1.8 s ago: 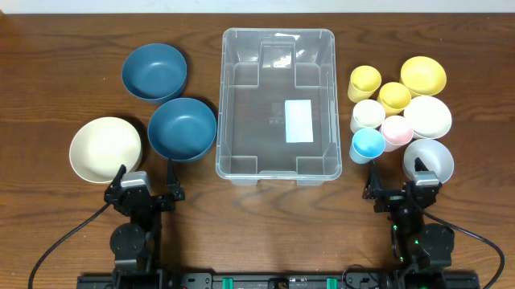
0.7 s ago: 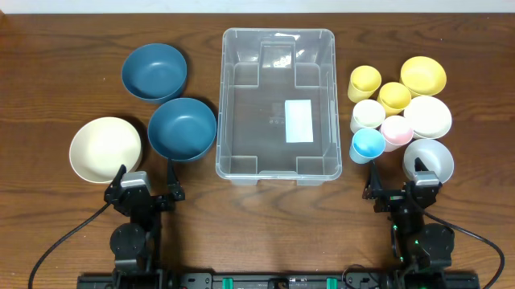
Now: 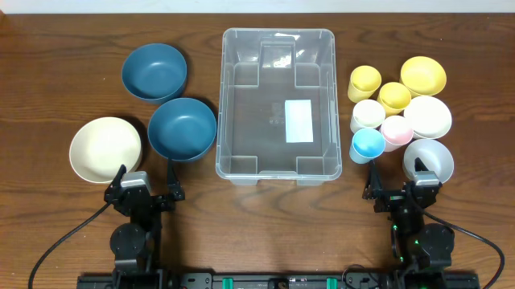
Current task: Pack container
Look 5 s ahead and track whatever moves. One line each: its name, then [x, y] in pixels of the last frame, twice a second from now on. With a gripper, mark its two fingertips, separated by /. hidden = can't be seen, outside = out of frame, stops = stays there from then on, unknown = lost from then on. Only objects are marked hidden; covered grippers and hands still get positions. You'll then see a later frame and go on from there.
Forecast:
robot's left gripper: [125, 164]/[169, 160] [125, 164]/[169, 160] [125, 164]/[169, 160] [125, 164]/[169, 160] [125, 164]/[169, 160] [125, 164]/[169, 160] [125, 164]/[169, 160] [125, 164]/[169, 160] [125, 164]/[169, 160] [125, 162]/[169, 159] [97, 150]/[148, 142]

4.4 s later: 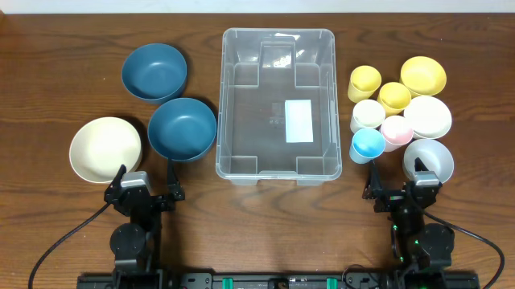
large cream bowl: [105, 150] [105, 150] [105, 150] [105, 150] [105, 150] [105, 150] [105, 150] [105, 149] [102, 145] [105, 114] [108, 82]
robot's left gripper: [125, 164]/[169, 160] [107, 160]/[155, 154] [85, 116]/[139, 109] [38, 165]/[72, 131] [53, 180]/[81, 147] [75, 190]/[93, 169] [74, 179]/[85, 167] [73, 176]/[83, 165] [82, 171]/[83, 170] [76, 172]/[76, 171] [87, 100]/[87, 100]

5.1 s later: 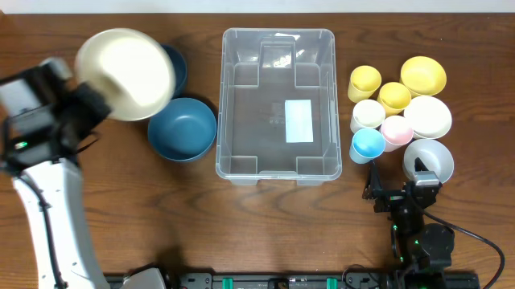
large cream bowl: [126, 74] [180, 67] [234, 61] [289, 55] [287, 65] [285, 75] [283, 85] stops
robot's left gripper: [112, 88]/[112, 88] [210, 47]/[211, 47] [224, 23]/[225, 23] [256, 55]/[257, 55] [253, 73]/[254, 73] [249, 71]/[258, 72] [146, 57]/[173, 52] [118, 128]/[155, 111] [133, 146]/[166, 132] [140, 144]/[163, 135] [153, 141]/[171, 135]

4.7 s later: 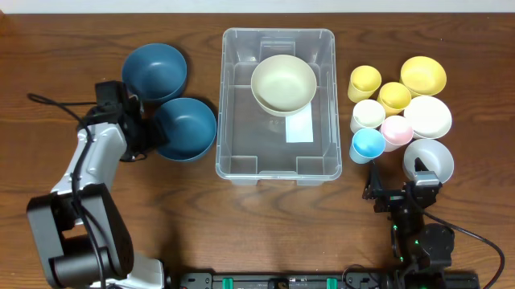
dark blue bowl: [182, 130] [185, 130] [187, 130] [184, 141] [170, 112] [204, 73] [260, 48] [281, 56] [283, 74] [283, 79] [282, 80]
robot's left gripper: [144, 142]/[165, 134] [157, 140]/[167, 136] [161, 143]/[163, 142] [154, 153]/[155, 153] [135, 122]/[136, 122] [169, 76]/[170, 76] [235, 38]/[236, 38] [248, 60]/[249, 60] [254, 72]/[256, 72] [247, 64]/[262, 63] [143, 24]/[192, 23]

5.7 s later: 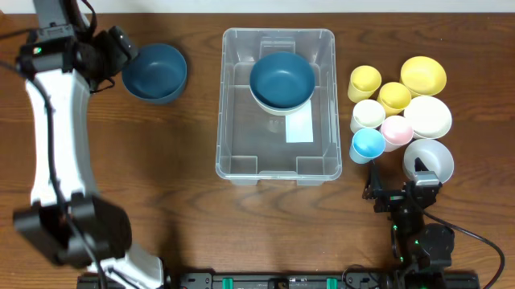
dark blue bowl: [154, 73] [154, 73] [154, 73] [154, 73] [154, 73] [154, 73] [156, 74] [155, 72] [159, 55] [235, 47] [273, 55]
robot's left gripper: [103, 73]/[133, 49] [127, 103]/[148, 82] [129, 100]/[146, 83] [126, 103]/[143, 87] [130, 103]/[142, 91] [132, 101]/[140, 93] [134, 99]/[138, 95] [134, 95]/[134, 95] [111, 62]/[112, 62] [202, 50]/[202, 49] [250, 68]/[251, 68]

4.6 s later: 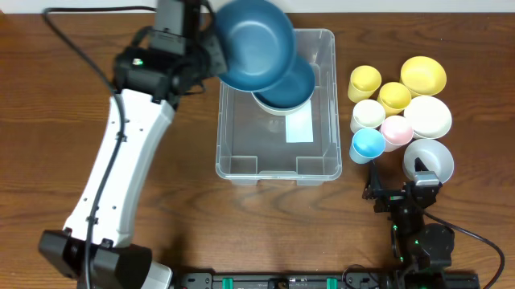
dark blue bowl: [250, 45] [279, 58] [295, 65] [291, 63] [287, 66] [282, 75] stops
robot's left gripper: [216, 53]/[217, 53] [257, 70]/[258, 70] [261, 68]/[261, 68] [259, 68]/[260, 68] [251, 66]/[259, 65] [237, 61]/[253, 58] [116, 52]/[151, 33] [68, 77]/[103, 49] stops
robot's right gripper: [373, 161]/[416, 160] [373, 161]/[416, 160] [373, 161]/[416, 160] [373, 161]/[416, 160] [373, 161]/[416, 160] [373, 161]/[416, 160] [373, 161]/[416, 160] [373, 161]/[416, 160] [372, 161]/[415, 159] [377, 156]/[423, 151] [388, 138]/[433, 148]

